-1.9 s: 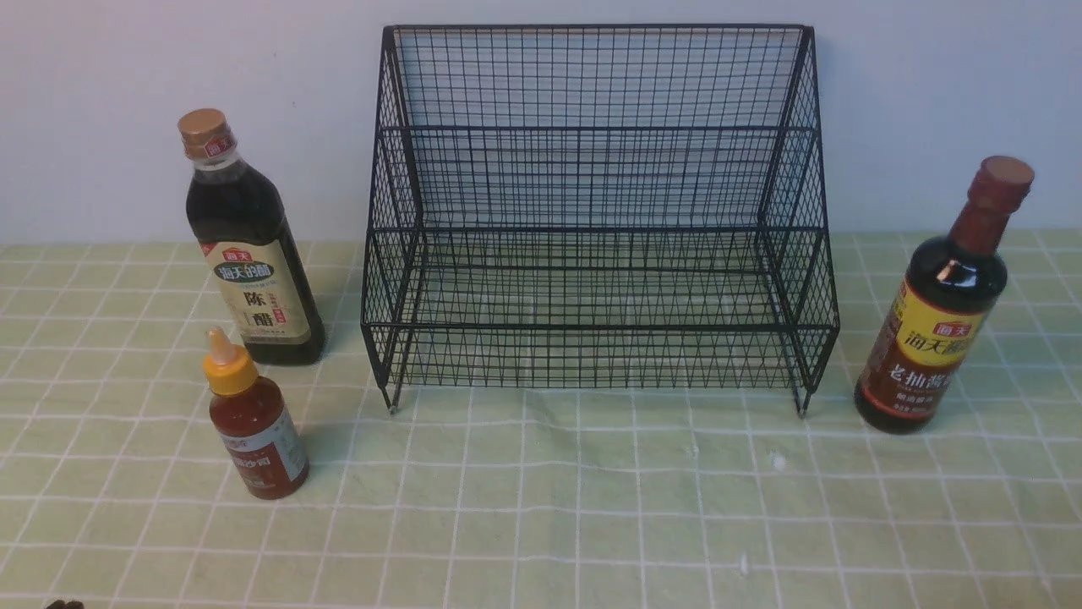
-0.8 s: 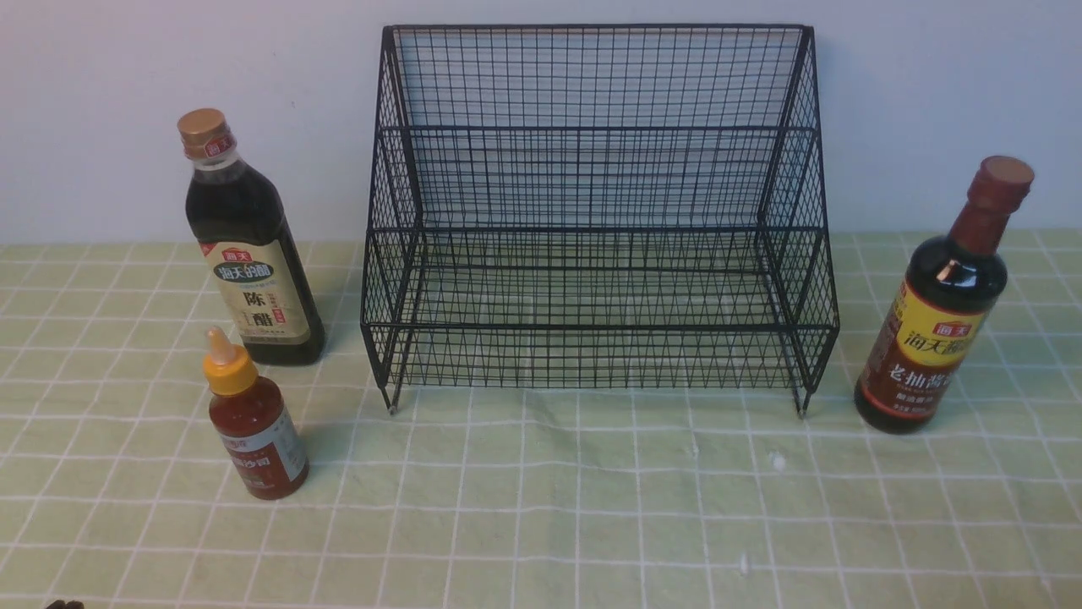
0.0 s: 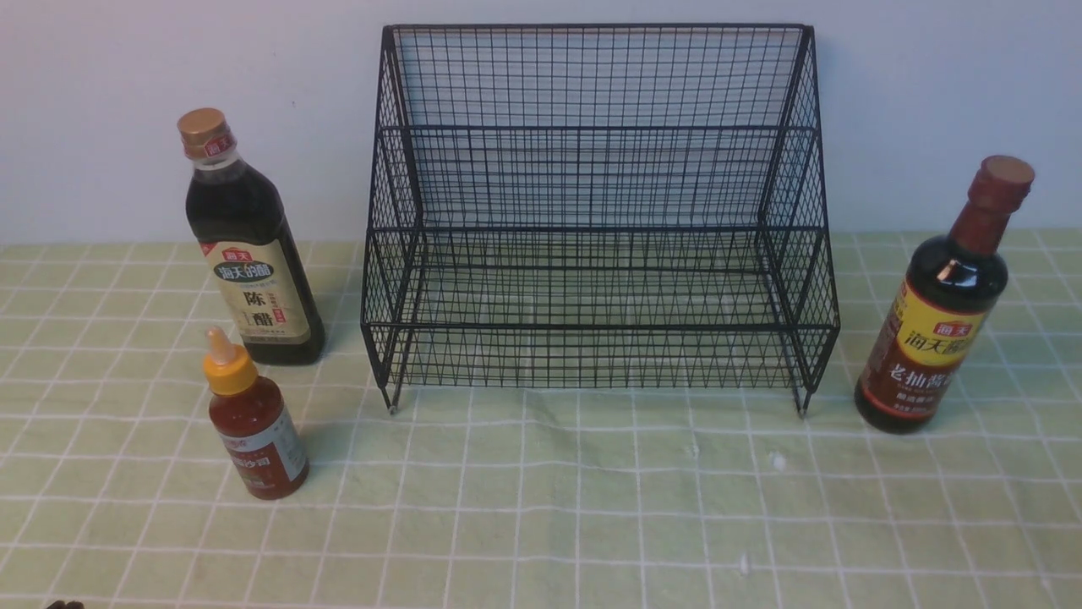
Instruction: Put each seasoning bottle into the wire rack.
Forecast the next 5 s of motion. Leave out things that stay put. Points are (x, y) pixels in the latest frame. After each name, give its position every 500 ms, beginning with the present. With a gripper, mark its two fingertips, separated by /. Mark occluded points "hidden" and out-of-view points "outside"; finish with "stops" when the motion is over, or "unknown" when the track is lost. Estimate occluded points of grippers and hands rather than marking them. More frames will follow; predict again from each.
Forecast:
dark soy sauce bottle with red cap: (938, 304) (938, 304) (938, 304) (938, 304) (938, 304) (964, 274) (982, 68) (803, 34) (764, 149) (750, 168) (735, 188)
robot's right gripper: outside outside (1037, 109)/outside (938, 151)/(1032, 139) (918, 207)/(993, 196) (958, 189)/(998, 178) outside outside (726, 4)/outside (727, 93)/(756, 86) (732, 50)/(787, 39)

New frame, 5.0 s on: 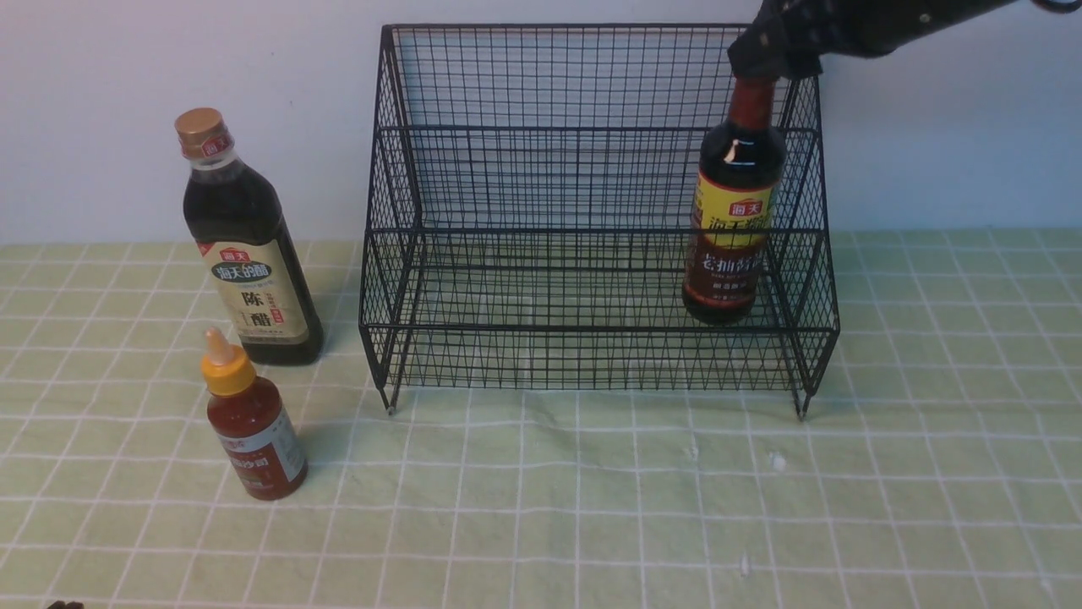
robot's left gripper: outside outside outside outside outside outside outside outside outside outside (72, 340)/(96, 344)
robot's right gripper: (732, 50)/(787, 39) outside outside outside outside outside outside stops

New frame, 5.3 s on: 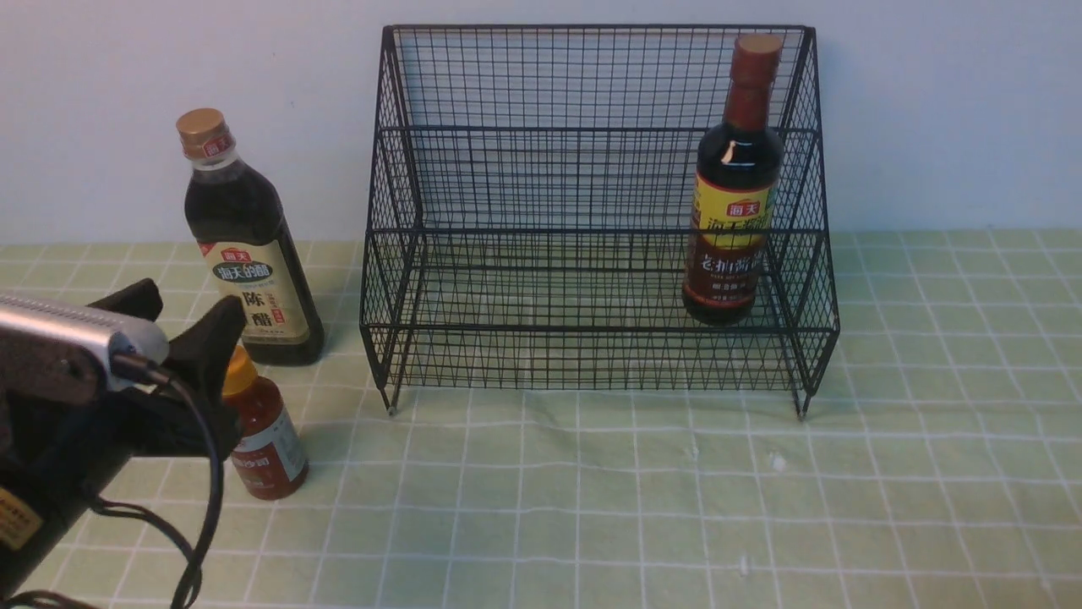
red sauce bottle with yellow nozzle: (254, 423) (254, 423) (235, 392) (263, 299) (401, 179) (436, 228) (458, 289) (466, 298) stops
robot's left gripper: (166, 296)/(234, 309) (200, 302)/(271, 308) (231, 317)/(266, 320) (185, 143)/(227, 151) (402, 83)/(437, 95) (457, 158)/(487, 170) (471, 211)/(499, 222) (472, 212)/(511, 227) (367, 64)/(435, 87) (139, 7)/(218, 16) (195, 110)/(262, 113)

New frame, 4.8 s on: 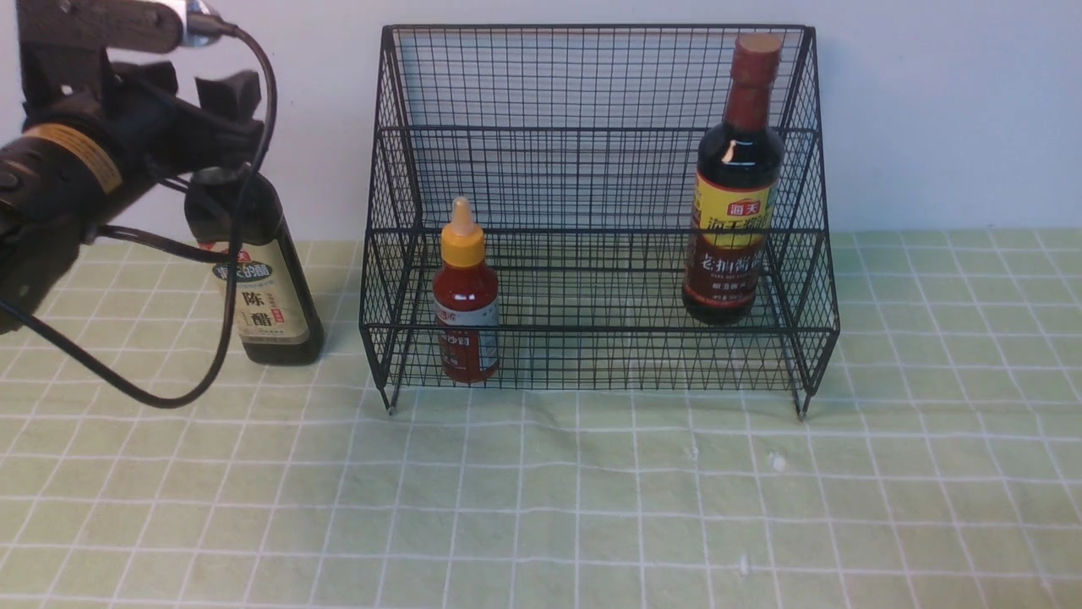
dark vinegar bottle with beige label: (250, 247) (250, 247) (258, 158) (268, 48) (341, 17) (405, 73) (418, 144) (439, 175) (453, 178) (461, 180) (467, 181)
robot's left gripper: (184, 73)/(254, 81) (210, 137)/(270, 140) (164, 54)/(210, 57) outside outside outside (406, 34)/(446, 33) (425, 49)/(465, 52) (455, 55)/(494, 59) (458, 22)/(503, 27) outside/(502, 2)

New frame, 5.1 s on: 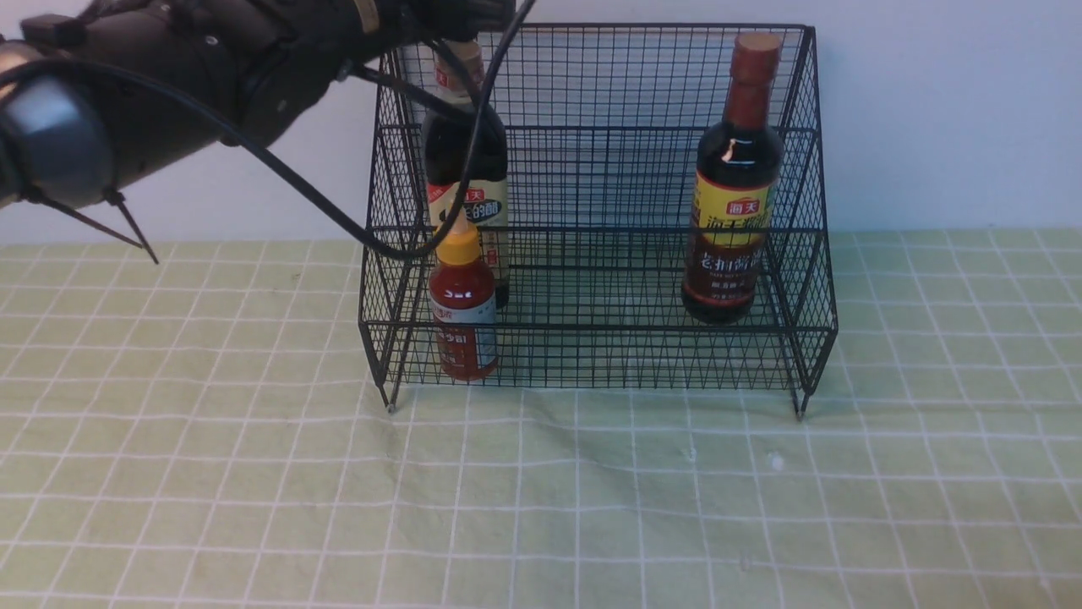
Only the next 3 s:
robot's left gripper: outside outside (106, 123)/(106, 123) outside outside outside outside

